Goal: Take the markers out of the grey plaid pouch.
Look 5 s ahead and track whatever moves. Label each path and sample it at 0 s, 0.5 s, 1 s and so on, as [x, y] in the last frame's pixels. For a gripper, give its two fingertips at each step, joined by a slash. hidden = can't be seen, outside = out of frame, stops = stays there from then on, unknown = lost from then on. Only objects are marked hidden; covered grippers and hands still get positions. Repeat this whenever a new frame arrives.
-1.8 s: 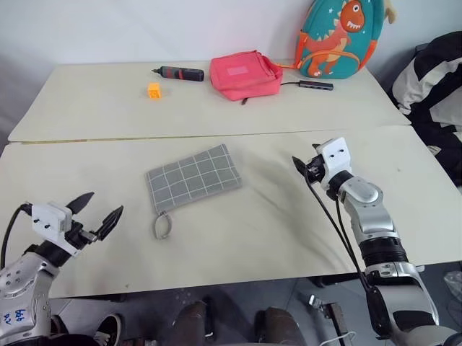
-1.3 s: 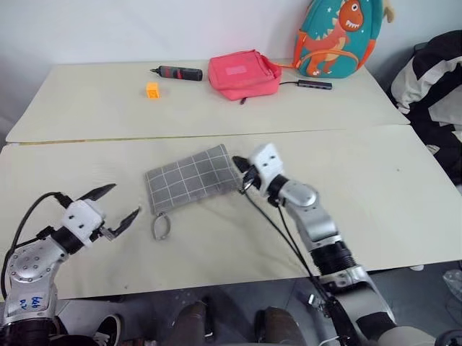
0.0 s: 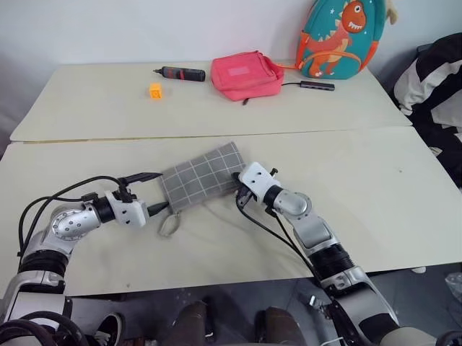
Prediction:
grey plaid pouch: [204, 177] [210, 177] [218, 175] [218, 172] [216, 172] [214, 175] [212, 176] [212, 176] [214, 175] [215, 175] [220, 176]
left gripper: [162, 174]/[169, 203] [178, 177]/[179, 206] [189, 188]/[189, 201] [192, 195]/[191, 198] [193, 195]/[192, 198] [193, 199]/[192, 202] [187, 199]/[189, 210] [189, 198]/[192, 212] [192, 198]/[188, 205] [192, 196]/[189, 203] [196, 195]/[193, 203]
right gripper: [232, 177]/[233, 173] [232, 178]/[233, 174] [232, 178]/[234, 174] [228, 171]/[234, 165] [230, 177]/[241, 156] [230, 184]/[237, 155] [227, 178]/[227, 164] [226, 173]/[224, 169] [228, 174]/[226, 170] [244, 179]/[254, 162] [209, 224]/[219, 209]

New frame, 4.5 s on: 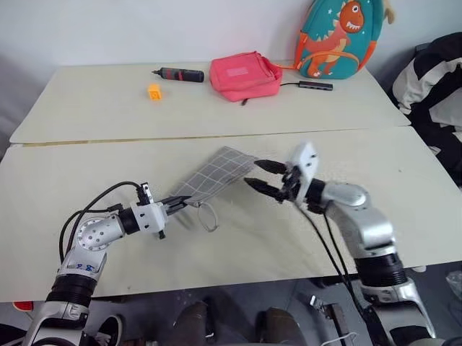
grey plaid pouch: [215, 175] [220, 176] [223, 181] [221, 188] [220, 191] [223, 187] [228, 187] [232, 189] [234, 190] stops
left gripper: [192, 196]/[189, 203] [196, 195]/[193, 203] [196, 198]/[192, 206] [186, 202]/[181, 209] [178, 203]/[173, 210] [180, 200]/[176, 208] [185, 198]/[181, 206] [195, 200]/[191, 208] [202, 203]/[198, 210] stops
right gripper: [244, 179]/[254, 162] [209, 224]/[219, 209] [216, 219]/[220, 213] [249, 207]/[252, 203] [276, 197]/[279, 193] [275, 191]/[279, 181] [250, 193]/[253, 186] [228, 198]/[228, 193] [223, 200]/[223, 191] [222, 201]/[223, 186] [216, 201]/[217, 190]

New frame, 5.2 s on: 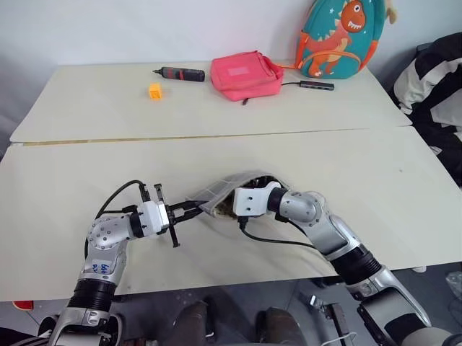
red and black marker: hidden hidden [238, 192] [243, 189] [249, 183] [260, 171] [324, 157] [332, 173] [336, 186] [336, 193] hidden
green highlighter: hidden hidden hidden hidden [237, 194] [235, 191] [228, 188] [229, 189] [230, 189] stops
left gripper: [208, 201]/[204, 209] [208, 199]/[203, 207] [205, 197]/[204, 205] [203, 197]/[203, 204] [200, 197]/[198, 204] [197, 196]/[196, 203] [187, 195]/[187, 203] [189, 196]/[188, 204] [190, 197]/[189, 205] stops
right gripper: [214, 202]/[214, 194] [224, 201]/[224, 194] [230, 198]/[231, 191] [236, 193]/[238, 185] [242, 186]/[245, 178] [254, 177]/[259, 167] [313, 162]/[321, 153] [319, 177]/[330, 168] [317, 189]/[331, 176] [275, 197]/[283, 173] [254, 188]/[256, 182]

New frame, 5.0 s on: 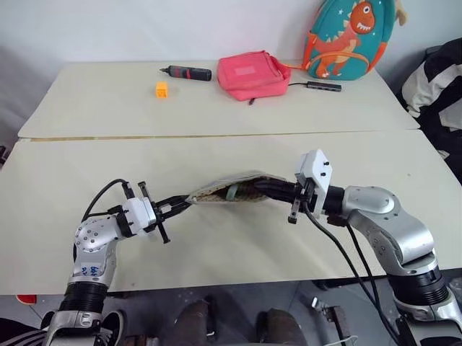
left gripper: [191, 195]/[192, 203] [196, 195]/[195, 203] [199, 195]/[196, 204] [204, 198]/[201, 206] [203, 199]/[201, 207] [198, 196]/[200, 204] [201, 197]/[203, 205] [204, 199]/[205, 207] [202, 198]/[204, 206] [198, 195]/[201, 201] [192, 196]/[197, 203]
right gripper: [253, 187]/[255, 183] [228, 197]/[229, 191] [227, 209]/[231, 188] [218, 202]/[222, 187] [220, 198]/[223, 189] [224, 195]/[226, 190] [215, 200]/[218, 188] [212, 201]/[216, 187] [221, 196]/[224, 186] [225, 195]/[227, 189] [209, 196]/[212, 183]

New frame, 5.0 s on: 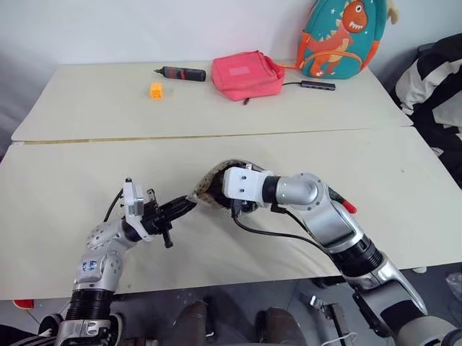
grey plaid pouch: [231, 186] [220, 185] [219, 190] [221, 188] [222, 187] [227, 187] [229, 184] [220, 173] [204, 161] [183, 157] [173, 163]
green highlighter: hidden hidden hidden hidden hidden hidden [227, 183] [238, 158] [271, 167] [304, 210] [304, 207]
left gripper: [192, 196]/[197, 203] [180, 190]/[186, 197] [183, 195]/[188, 203] [184, 195]/[189, 203] [185, 195]/[190, 203] [184, 187]/[189, 195] [187, 185]/[192, 191] [181, 180]/[187, 183] [162, 174]/[167, 176] [135, 176]/[142, 180] [112, 186]/[128, 195]
right gripper: [209, 196]/[212, 183] [201, 191]/[205, 180] [199, 200]/[203, 186] [201, 200]/[205, 187] [200, 197]/[203, 188] [212, 187]/[215, 180] [214, 187]/[219, 177] [223, 154]/[231, 141] [257, 160]/[265, 149] [292, 200]/[302, 189] [304, 188]/[321, 173]

